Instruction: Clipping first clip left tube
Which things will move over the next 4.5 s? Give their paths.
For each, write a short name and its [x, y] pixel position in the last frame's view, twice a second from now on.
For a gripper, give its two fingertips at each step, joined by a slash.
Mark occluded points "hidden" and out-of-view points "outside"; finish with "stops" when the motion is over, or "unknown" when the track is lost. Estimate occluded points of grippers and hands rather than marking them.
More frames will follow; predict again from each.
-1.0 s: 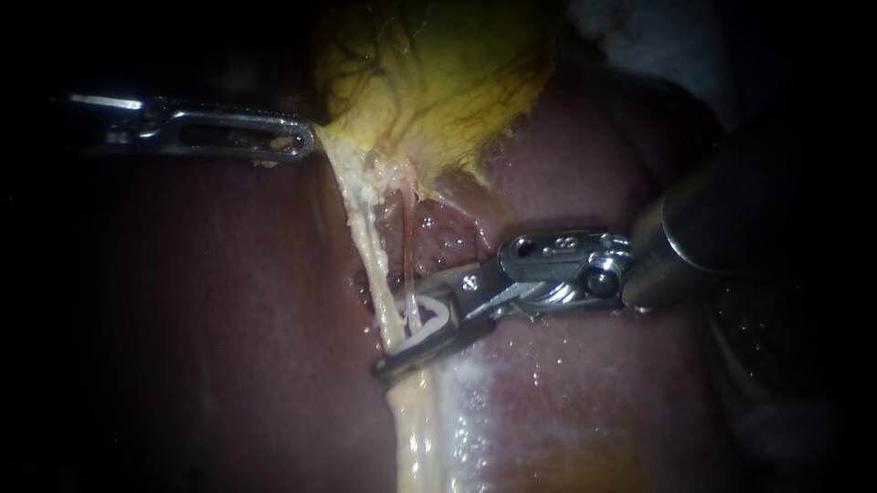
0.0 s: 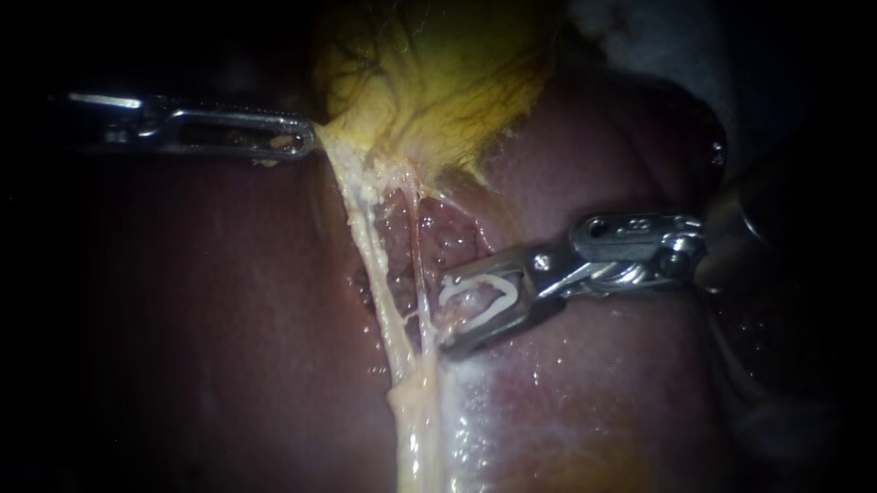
white surgical clip: [478, 303] [477, 308] [454, 331] [442, 335] [442, 318] [428, 311] [404, 330] [397, 355] [392, 360] [387, 358]
right gripper: [443, 279]/[445, 353] [435, 287]/[451, 365] [407, 316]/[440, 391] [399, 323]/[430, 391] [402, 307]/[430, 369] [388, 299]/[411, 358] [362, 320]/[394, 383] [351, 347]/[384, 412] [346, 364]/[366, 402] [339, 372]/[351, 395]

